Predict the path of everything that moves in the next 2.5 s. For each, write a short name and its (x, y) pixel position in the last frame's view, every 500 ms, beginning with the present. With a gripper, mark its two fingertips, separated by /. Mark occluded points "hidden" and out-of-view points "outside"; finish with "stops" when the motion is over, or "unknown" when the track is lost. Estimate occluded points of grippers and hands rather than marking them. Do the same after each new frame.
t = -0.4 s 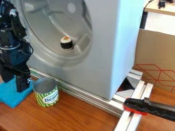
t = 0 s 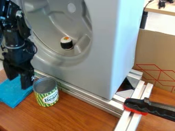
green beans can: (46, 92) (47, 93) (48, 94) (51, 96) (60, 103) (68, 108)
black robot gripper: (25, 89)/(11, 79) (27, 88)/(15, 79) (30, 88)/(19, 79) (35, 90)/(26, 81) (51, 102)/(45, 92) (63, 111)/(60, 100)

